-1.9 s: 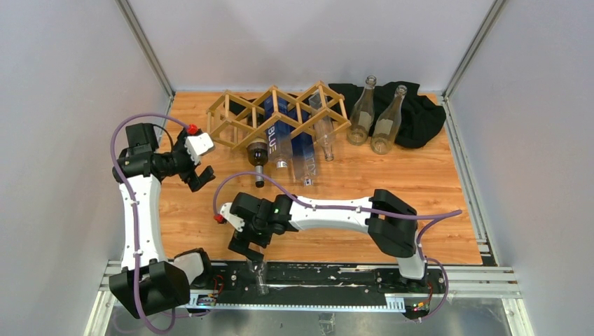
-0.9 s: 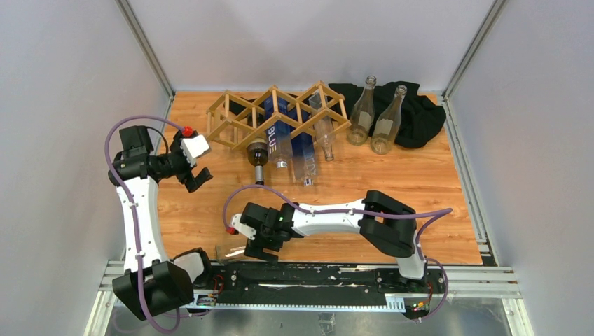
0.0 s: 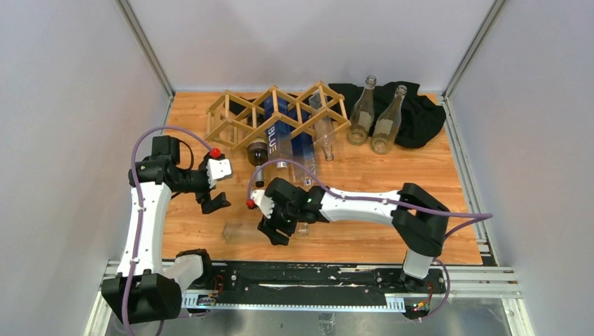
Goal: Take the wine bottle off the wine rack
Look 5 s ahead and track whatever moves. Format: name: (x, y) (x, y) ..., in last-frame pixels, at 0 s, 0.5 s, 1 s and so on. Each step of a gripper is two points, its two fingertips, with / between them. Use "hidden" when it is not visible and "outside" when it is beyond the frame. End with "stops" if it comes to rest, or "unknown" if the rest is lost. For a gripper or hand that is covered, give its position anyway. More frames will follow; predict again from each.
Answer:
clear glass bottle: (262, 231) (265, 222) (259, 204) (254, 196) (257, 184) (263, 159) (271, 145) (275, 151) (305, 155) (353, 151) (358, 145)
robot's left gripper: (226, 175)/(232, 203) (246, 199)/(242, 229) (239, 187)/(235, 218) (235, 172)/(232, 196) (237, 164)/(238, 181) (246, 158)/(255, 177) (264, 163)/(271, 181) (271, 175)/(274, 192) (242, 140)/(256, 158) (217, 129)/(237, 144) (214, 132)/(235, 146)
robot's right gripper: (273, 243)/(278, 227) (278, 234)/(285, 219) (263, 217)/(272, 204) (253, 212)/(262, 201) (261, 196)/(274, 181) (287, 162)/(300, 139) (277, 160)/(288, 136) (264, 156)/(267, 142) (294, 154)/(305, 142) (349, 146)/(365, 141) (359, 140)/(377, 138)

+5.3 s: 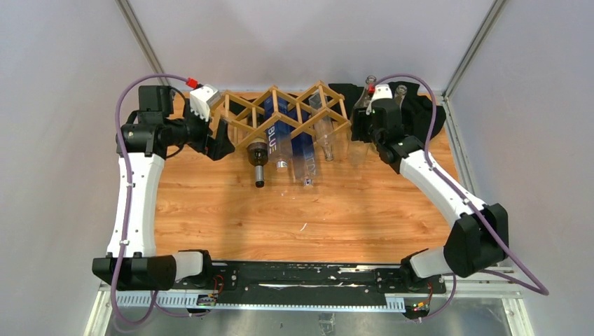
blue square bottle: (278, 132) (278, 132) (278, 132) (278, 132) (278, 132) (278, 132) (278, 131) (278, 131) (279, 135) (282, 146) (287, 156)
robot's left gripper: (213, 133)/(235, 147) (212, 134)/(234, 148) (212, 134)/(234, 150) (214, 135)/(235, 150) (214, 135)/(235, 151) (214, 136)/(235, 152) (214, 135)/(235, 152) (214, 136)/(235, 153) (216, 139)/(236, 157) (222, 143)/(237, 168) (232, 150)/(239, 180)
robot's right gripper: (355, 127)/(372, 126) (352, 133)/(369, 132) (352, 130)/(368, 130) (353, 122)/(379, 123) (322, 118)/(350, 117) (278, 150)/(302, 148) (270, 149)/(293, 149) (268, 146)/(287, 148) (270, 148)/(287, 150) (278, 165)/(293, 168) (286, 170)/(300, 176)

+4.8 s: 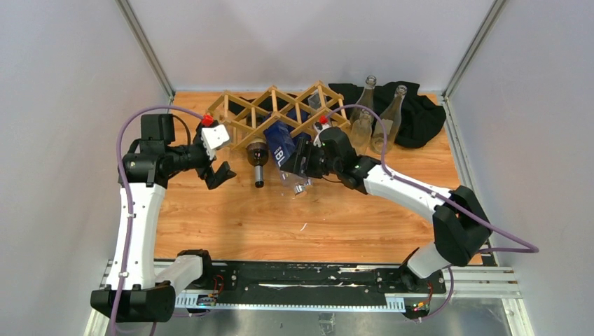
blue square bottle: (284, 152) (289, 160) (293, 171) (289, 171) (287, 168) (285, 165) (284, 162) (281, 142) (286, 145) (285, 150) (308, 155)
robot's left gripper: (224, 145)/(237, 173) (234, 151)/(240, 182) (247, 153)/(246, 185) (268, 152)/(260, 183) (271, 155)/(261, 184) (266, 166)/(259, 186) (265, 165)/(266, 187) (275, 156)/(282, 173) (288, 164)/(291, 177) (289, 170)/(289, 183) (274, 152)/(281, 178)
robot's right gripper: (281, 168)/(295, 171) (289, 170)/(302, 177) (298, 176)/(309, 185) (298, 176)/(309, 184) (289, 184)/(300, 190) (285, 192)/(295, 194) (302, 158)/(312, 158) (327, 134)/(333, 132) (303, 141)/(311, 134) (280, 144)/(286, 132) (292, 153)/(300, 143)

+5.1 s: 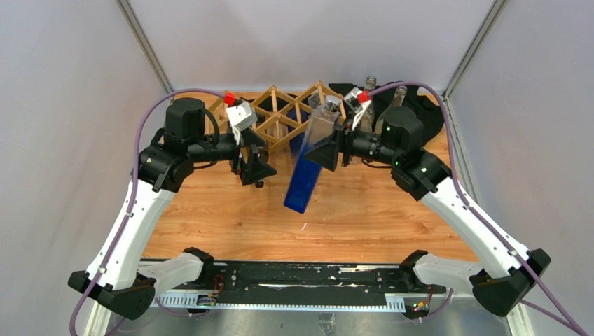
blue square bottle: (312, 156) (369, 162) (393, 155) (389, 144) (385, 140) stops
robot's left gripper: (266, 144)/(277, 170) (235, 126)/(258, 148) (232, 125)/(256, 145) (232, 124)/(256, 145) (233, 123)/(257, 145) (234, 124)/(258, 146) (237, 125)/(260, 146) (238, 125)/(262, 146) (238, 126)/(261, 147) (238, 130)/(260, 152) (238, 132)/(260, 155)
robot's right gripper: (305, 154)/(315, 144) (358, 158)/(376, 153) (389, 143)/(409, 145) (387, 126)/(407, 129) (382, 127)/(400, 129) (382, 119)/(408, 124) (387, 109)/(416, 115) (341, 116)/(370, 116) (314, 143)/(338, 141) (309, 149)/(331, 147) (316, 148)/(324, 148)

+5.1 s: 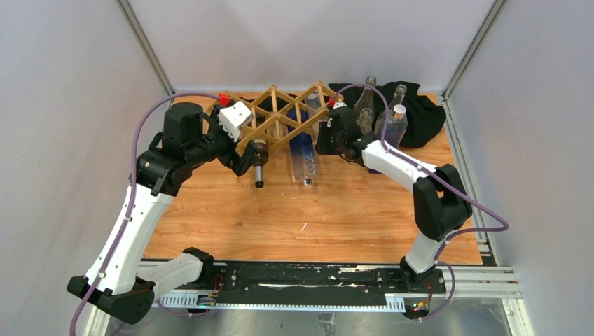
clear glass bottle: (320, 124) (323, 135) (329, 148) (327, 161) (318, 166) (307, 172) (297, 171) (291, 165) (290, 144) (289, 146) (288, 153)
robot's left gripper: (239, 132)/(260, 156) (240, 135)/(260, 160) (241, 139)/(258, 163) (243, 144)/(256, 171) (249, 147)/(258, 178) (266, 149)/(269, 180) (268, 150)/(269, 180) (266, 163)/(266, 183) (273, 157)/(280, 173) (279, 164)/(283, 179) (279, 171)/(283, 185)
robot's right gripper: (316, 148)/(325, 148) (322, 160)/(330, 159) (330, 173)/(338, 173) (337, 184)/(345, 184) (331, 185)/(337, 184) (318, 185)/(323, 184) (306, 184)/(310, 183) (298, 186)/(308, 180) (303, 174)/(314, 163) (286, 159)/(294, 148) (278, 149)/(282, 139)

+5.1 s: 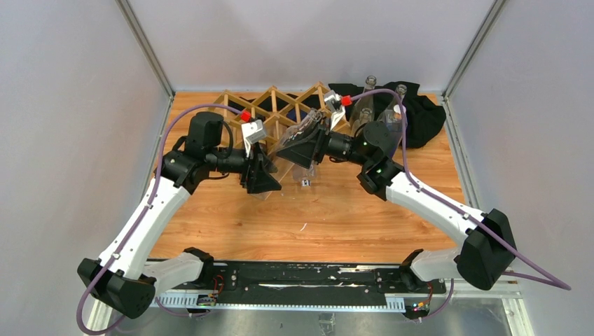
clear glass bottle: (288, 154) (313, 158) (341, 158) (346, 153) (342, 150) stops
robot's left gripper: (278, 172)/(282, 187) (255, 145)/(269, 164) (236, 144)/(254, 160) (233, 143)/(252, 160) (232, 143)/(251, 160) (232, 141)/(251, 158) (227, 135)/(247, 152) (210, 130)/(233, 144) (210, 133)/(232, 147) (211, 136)/(233, 150) (210, 140)/(232, 155)
robot's right gripper: (277, 150)/(281, 140) (301, 158)/(311, 150) (339, 142)/(356, 138) (338, 140)/(354, 137) (334, 141)/(350, 137) (328, 141)/(351, 134) (324, 116)/(352, 109) (264, 158)/(288, 151) (249, 169)/(271, 163) (244, 169)/(266, 163) (251, 169)/(263, 167)

